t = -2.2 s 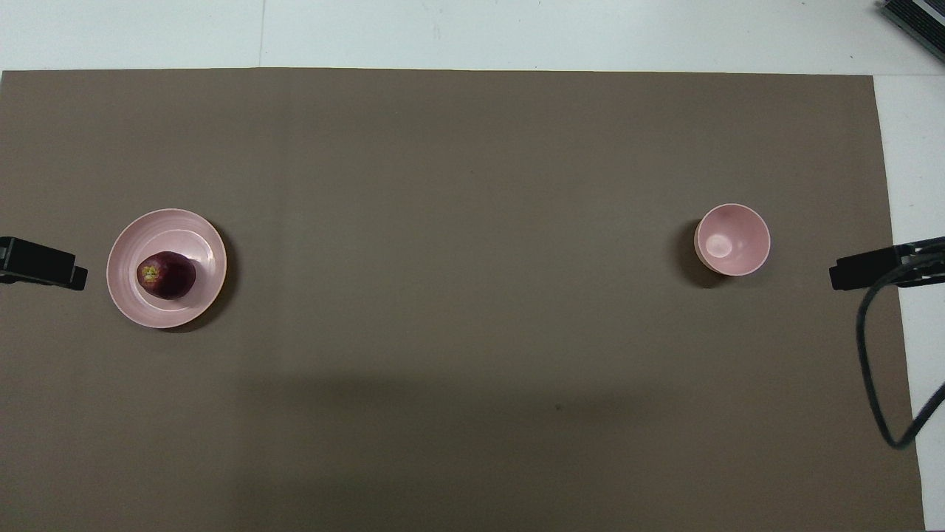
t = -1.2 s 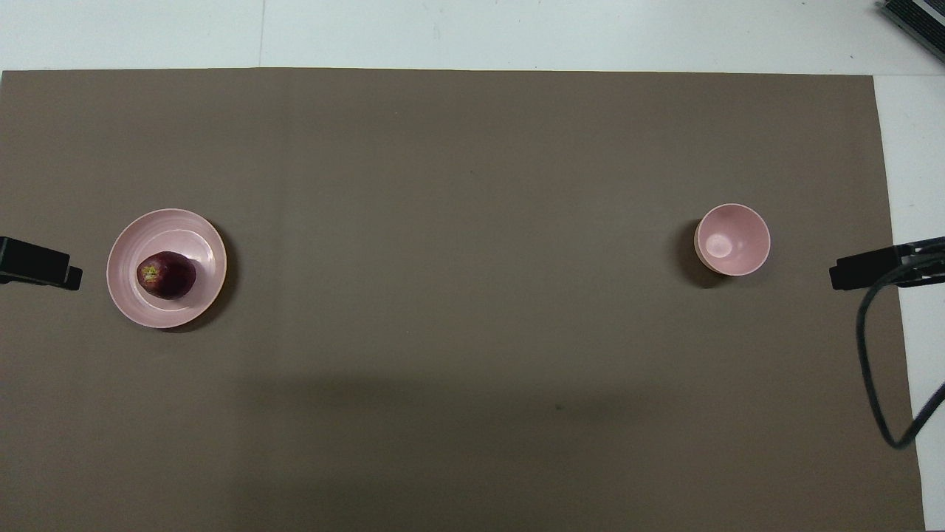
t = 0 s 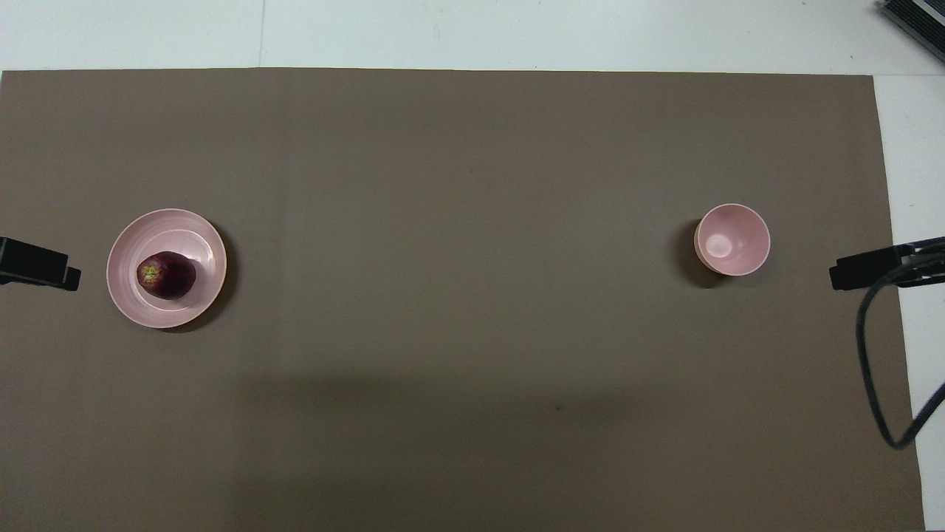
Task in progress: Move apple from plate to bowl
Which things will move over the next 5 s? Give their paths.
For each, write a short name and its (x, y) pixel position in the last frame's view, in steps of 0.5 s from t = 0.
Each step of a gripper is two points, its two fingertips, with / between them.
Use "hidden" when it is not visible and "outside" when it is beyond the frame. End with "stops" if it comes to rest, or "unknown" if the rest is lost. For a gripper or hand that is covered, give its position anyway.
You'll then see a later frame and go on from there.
dark red apple: (167, 275) (167, 275) (167, 275) (167, 275) (167, 275) (167, 275) (167, 275) (159, 260) (188, 232) (242, 215) (289, 208)
robot's left gripper: (76, 276)/outside (93, 267)/(18, 266) (107, 260)/(40, 257) (142, 256)/(82, 253) (175, 268)/(120, 266) (182, 273)/(129, 270) (187, 276)/(139, 274) (181, 266)/(138, 264) (187, 228)/(145, 224) (299, 207)/(258, 213) (335, 189)/(298, 204)
robot's right gripper: (929, 268)/(840, 277) (929, 268)/(840, 277) (929, 268)/(840, 277) (930, 268)/(840, 277) (930, 268)/(840, 277) (930, 268)/(840, 277) (929, 270)/(839, 279) (927, 275)/(837, 284) (880, 263)/(798, 275) (784, 286)/(720, 268) (744, 292)/(697, 242)

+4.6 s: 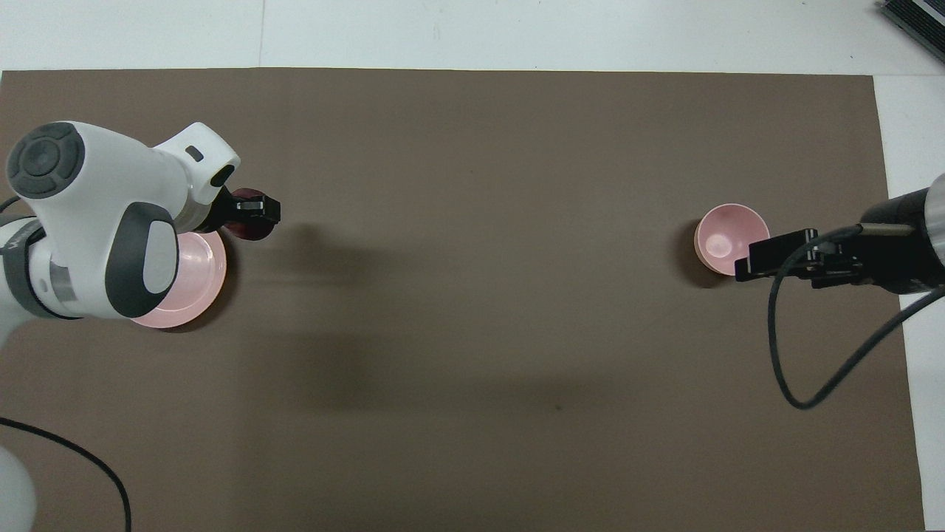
dark red apple: (248, 214) (297, 207) (344, 205) (384, 225) (415, 236) (462, 242) (510, 238) (544, 245) (550, 244) (573, 239) (661, 226)
robot's left gripper: (312, 201)/(272, 210) (336, 188)/(299, 204) (364, 192)/(330, 213) (403, 210)/(372, 239) (434, 215)/(410, 257) (484, 213)/(469, 266) (537, 208)/(524, 266) (564, 214)/(552, 273) (557, 201)/(542, 278) (522, 231)/(499, 298) (459, 211)/(434, 269)
robot's right gripper: (774, 289)/(713, 267) (739, 291)/(695, 237) (680, 250)/(659, 188) (620, 224)/(615, 185) (550, 214)/(546, 185) (539, 225)/(528, 204) (543, 235)/(532, 217) (540, 234)/(531, 218) (536, 237)/(528, 217) (577, 230)/(569, 210) (703, 203)/(681, 190)

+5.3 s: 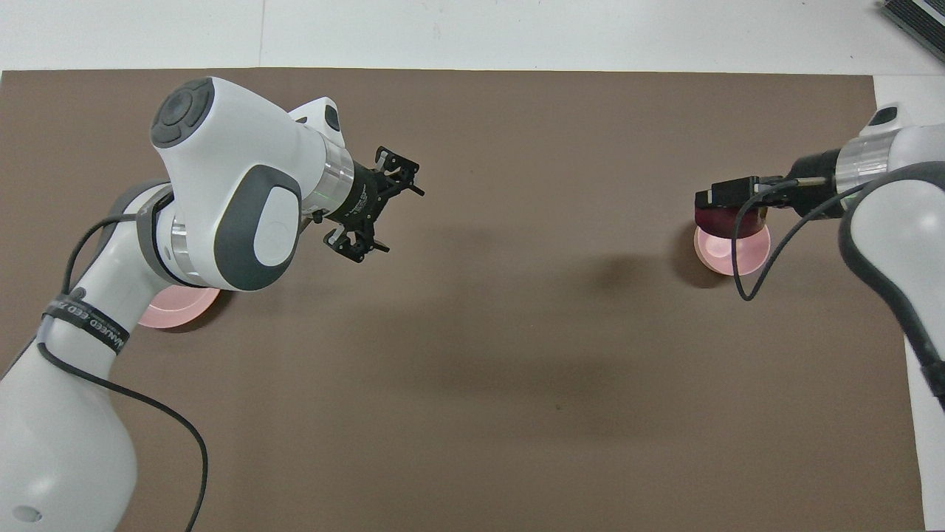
dark red apple: (731, 213) (734, 206) (733, 213) (727, 238) (726, 242) stops
robot's left gripper: (419, 192)/(389, 245) (338, 174)/(294, 210) (274, 175)/(221, 188) (218, 176)/(156, 176) (150, 201)/(72, 193) (141, 212)/(60, 205) (140, 213)/(59, 205) (98, 228)/(13, 224) (83, 236)/outside (83, 236)/outside (79, 251)/outside
robot's right gripper: (737, 202)/(700, 200) (751, 184)/(707, 201) (752, 202)/(710, 220) (746, 216)/(706, 234) (751, 216)/(706, 236) (765, 209)/(712, 228) (797, 227)/(730, 235) (903, 272)/(819, 274) (944, 296)/(855, 296) stops

